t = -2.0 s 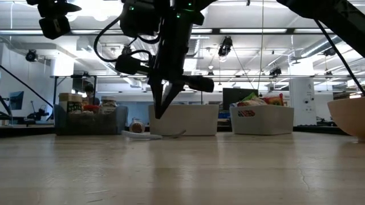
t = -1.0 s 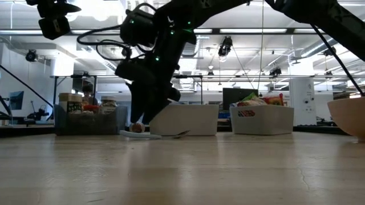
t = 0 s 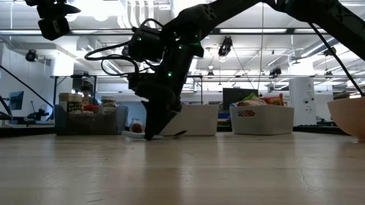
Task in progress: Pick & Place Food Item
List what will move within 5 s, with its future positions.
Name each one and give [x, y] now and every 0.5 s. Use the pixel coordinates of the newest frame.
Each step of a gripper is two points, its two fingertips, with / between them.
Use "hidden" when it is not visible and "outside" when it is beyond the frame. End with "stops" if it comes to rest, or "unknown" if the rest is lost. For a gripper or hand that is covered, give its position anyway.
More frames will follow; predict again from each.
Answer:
spoon with gray handle: [153, 135] [154, 136] [145, 111] [136, 86] [130, 60] [132, 33] [132, 19] [130, 18] [131, 18] stops
robot's left gripper: [81, 12]/outside [81, 13]/outside [80, 15]/[77, 2] [75, 22]/[74, 9] [58, 14]/outside [99, 19]/[97, 3] [99, 2]/outside [100, 6]/outside [99, 4]/outside [104, 9]/outside [101, 15]/outside
robot's right gripper: [149, 143]/[153, 142] [155, 147]/[155, 147] [144, 138]/[145, 138] [136, 109]/[136, 109] [126, 59]/[126, 59] [129, 36]/[129, 37] [131, 18]/[131, 19] [130, 19]/[130, 20] [131, 19]/[131, 20] [133, 13]/[133, 14] [133, 16]/[133, 17]

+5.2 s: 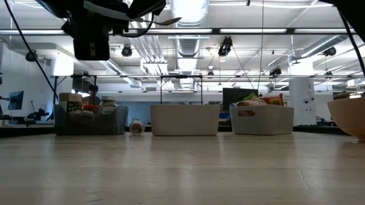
spoon with gray handle: [132, 16] [128, 14] [126, 9] [137, 18] [145, 26] hidden hidden hidden hidden hidden hidden
robot's left gripper: [98, 15]/outside [93, 17]/outside [96, 5]/[96, 1] [111, 8]/[111, 5] [151, 31]/[151, 29] outside outside outside outside outside outside
robot's right gripper: [132, 16]/[132, 17] [129, 15]/[129, 16] [128, 10]/[128, 10] [136, 1]/[138, 5] outside outside outside outside outside outside outside

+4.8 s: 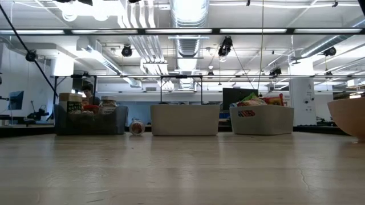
spoon with gray handle: hidden [182, 15] [185, 50] [188, 85] [189, 106] hidden hidden hidden hidden hidden hidden
robot's right gripper: outside [179, 18]/[180, 18] [183, 77]/[184, 77] [189, 99]/[190, 100] [188, 115]/[189, 115] [186, 123]/[187, 123] [187, 124]/[188, 124] [186, 123]/[188, 124] [185, 122]/[187, 124] [183, 121]/[189, 124] [179, 97]/[186, 102]

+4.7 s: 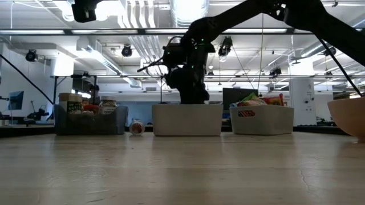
small clear spice jar: [137, 127] [137, 127] [137, 127] [137, 127] [137, 127] [137, 127] [137, 127] [137, 127] [137, 127] [136, 128] [142, 93]
robot's left gripper: outside outside [108, 11]/outside [122, 59]/[126, 40] [136, 77]/[131, 77] [149, 102]/[130, 108] [146, 117]/[124, 122] [148, 123]/[127, 128] [148, 130]/[131, 134] [142, 132]/[129, 134] [148, 100]/[140, 100]
robot's right gripper: [184, 116]/[190, 119] [168, 79]/[177, 86] [153, 56]/[165, 66] [194, 24]/[204, 33] [213, 12]/[221, 20] [216, 1]/[222, 11] outside/[223, 2] stops

